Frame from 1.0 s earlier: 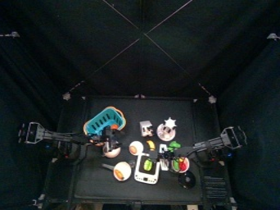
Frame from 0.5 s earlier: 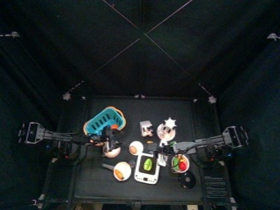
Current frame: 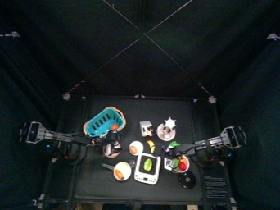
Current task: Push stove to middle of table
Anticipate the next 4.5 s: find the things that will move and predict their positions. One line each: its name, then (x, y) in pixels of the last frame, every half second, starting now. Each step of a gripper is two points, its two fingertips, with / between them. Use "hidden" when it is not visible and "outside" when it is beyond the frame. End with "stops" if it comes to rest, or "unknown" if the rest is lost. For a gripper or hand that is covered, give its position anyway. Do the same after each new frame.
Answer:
robot's left gripper: (124, 140)/(124, 150) (129, 151)/(129, 161) (135, 153)/(135, 162) (136, 154)/(136, 162) (138, 156)/(138, 163) (137, 155)/(137, 162) (136, 155)/(137, 162) (137, 153)/(138, 160) (137, 150)/(138, 157) (134, 148)/(135, 155)
robot's right gripper: (165, 164)/(165, 164) (162, 163)/(162, 163) (160, 162)/(160, 162) (160, 162)/(160, 162) (159, 160)/(159, 160) (158, 158)/(158, 158) stops

